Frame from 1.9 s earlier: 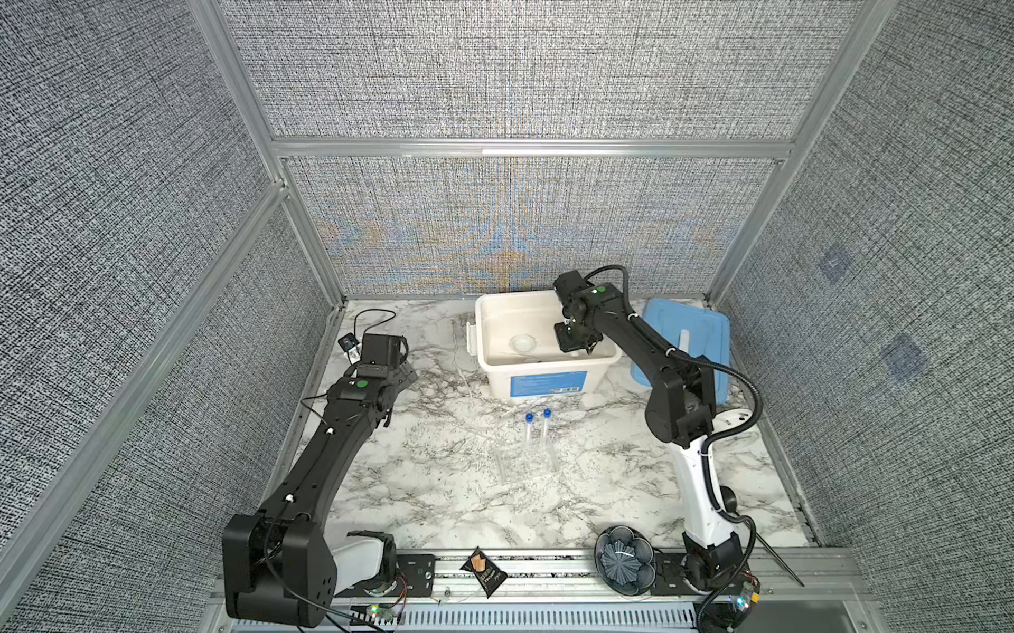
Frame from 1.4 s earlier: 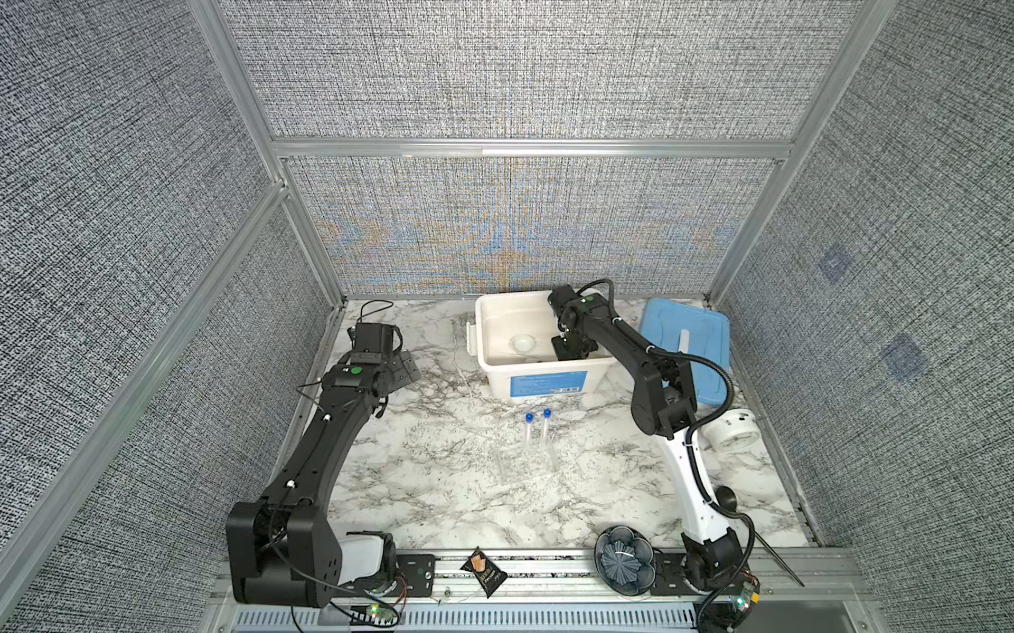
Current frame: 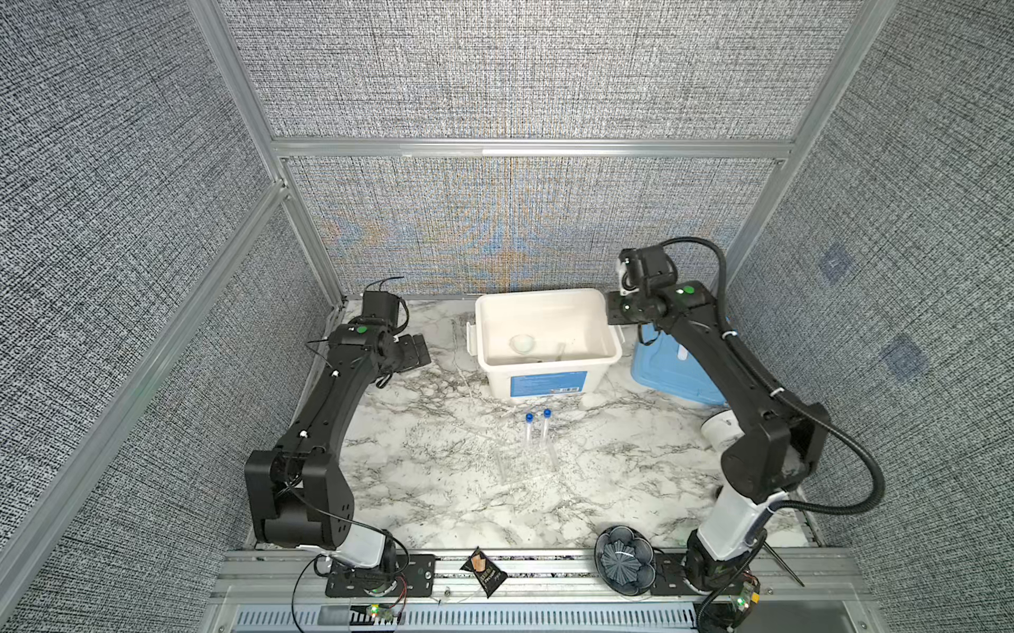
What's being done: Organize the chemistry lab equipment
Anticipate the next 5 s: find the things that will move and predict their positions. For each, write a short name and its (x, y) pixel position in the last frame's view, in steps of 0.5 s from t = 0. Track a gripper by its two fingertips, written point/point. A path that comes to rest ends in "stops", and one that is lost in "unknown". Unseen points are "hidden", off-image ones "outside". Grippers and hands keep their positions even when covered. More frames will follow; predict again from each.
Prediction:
blue lid with white handle: (683, 350) (683, 350) (683, 350) (683, 350) (683, 350) (685, 349) (689, 343) (696, 326) (682, 303) (641, 295) (592, 305)
robot's right gripper: (610, 308)/(629, 307) (660, 332)/(678, 337) (674, 341)/(691, 345) (676, 347)/(694, 351) (677, 343)/(691, 346) (684, 347)/(693, 349) (688, 340)/(696, 342) (696, 319)/(705, 322) (690, 297)/(699, 299) (645, 287)/(653, 287) (591, 303)/(599, 299)

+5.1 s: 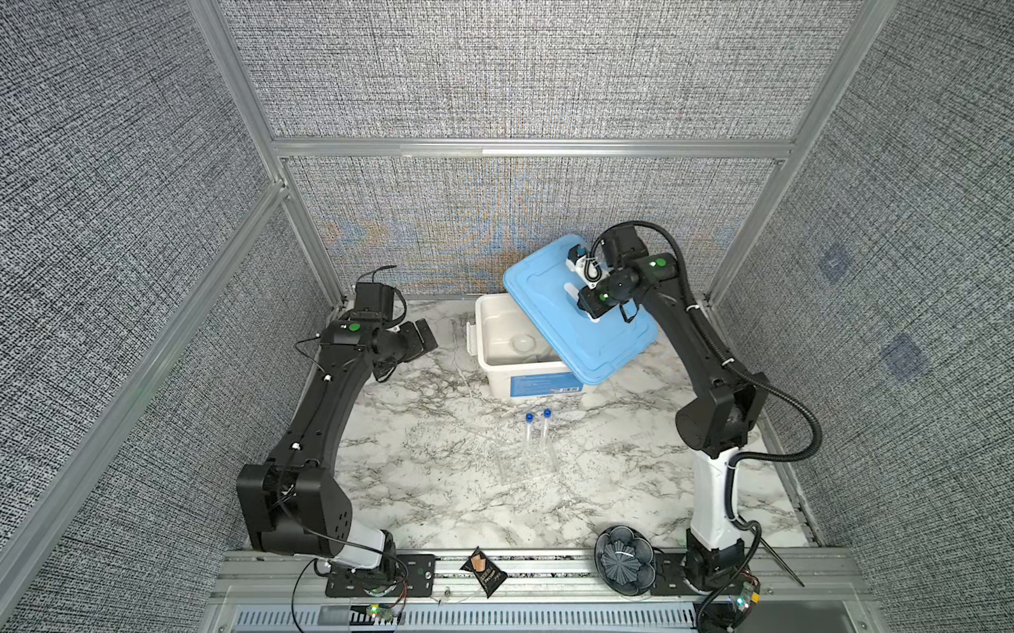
blue lid with white handle: (580, 309) (555, 328) (543, 329) (541, 329) (542, 329) stops
robot's left gripper: (395, 361)/(432, 341) (402, 354)/(438, 334) (417, 351)/(449, 330) (430, 330)/(458, 313) (453, 313)/(484, 307) (461, 324)/(488, 321) (462, 334)/(488, 331) (448, 335)/(483, 327) (457, 320)/(485, 314) (466, 323)/(490, 322) (467, 333)/(490, 331)
robot's right gripper: (580, 305)/(587, 300) (556, 321)/(561, 314) (544, 324)/(549, 315) (548, 317)/(560, 298) (606, 322)/(632, 324) (603, 308)/(623, 313) (604, 308)/(618, 310) (605, 302)/(617, 300) (602, 303)/(615, 299) (612, 300)/(634, 304) (604, 304)/(616, 306)

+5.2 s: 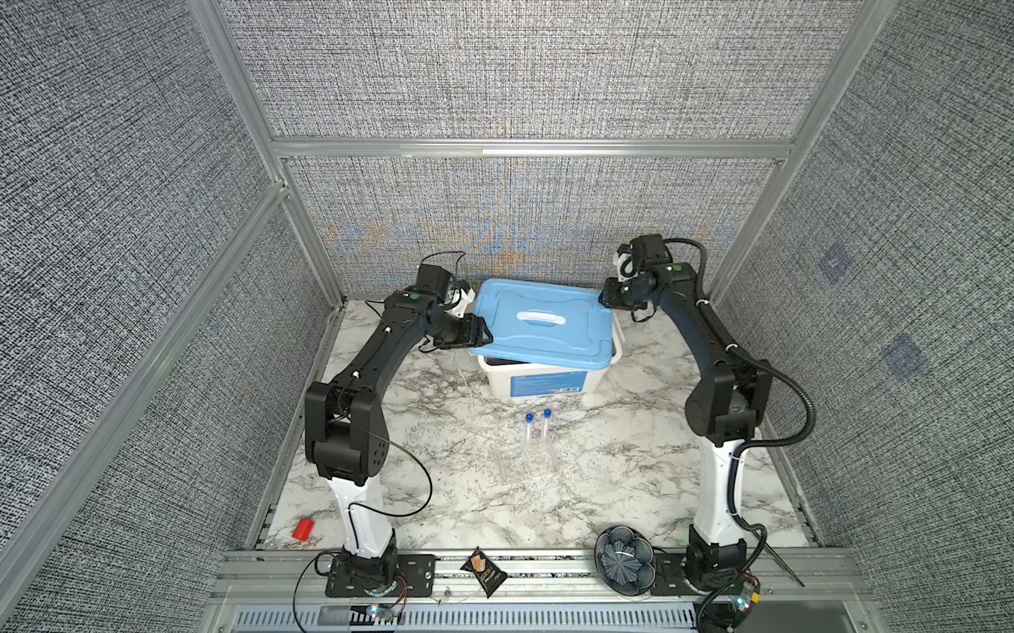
robot's left gripper: (469, 342)/(492, 340) (474, 360)/(496, 356) (476, 365)/(501, 357) (466, 352)/(492, 340) (476, 344)/(499, 330) (481, 341)/(498, 329) (472, 336)/(492, 329) (468, 337)/(489, 333) (451, 313)/(476, 308) (399, 299)/(431, 294) (357, 367)/(400, 358)
robot's right gripper: (601, 300)/(612, 302) (591, 292)/(603, 291) (597, 294)/(615, 293) (605, 309)/(626, 311) (605, 316)/(625, 331) (602, 314)/(610, 329) (596, 319)/(609, 325) (586, 328)/(605, 324) (585, 323)/(614, 317) (617, 309)/(660, 299) (640, 377)/(682, 372)

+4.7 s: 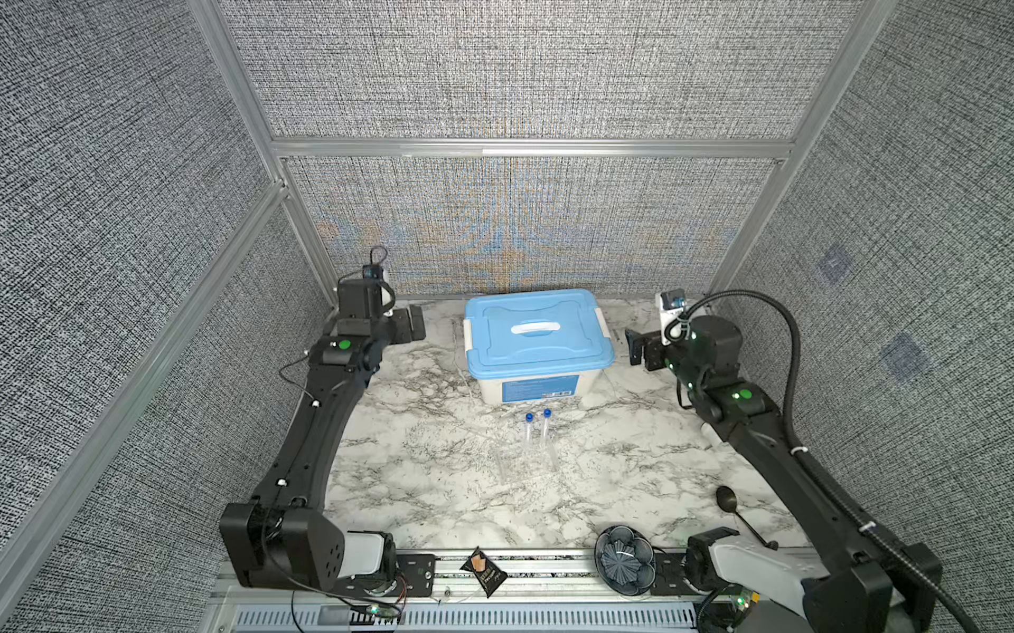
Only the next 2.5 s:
robot's left gripper: (375, 320)/(419, 315) (363, 375)/(405, 369) (369, 377)/(411, 373) (371, 380)/(412, 377) stops
robot's right gripper: (628, 330)/(672, 320) (636, 397)/(677, 392) (626, 401)/(663, 395) (635, 382)/(674, 380) stops

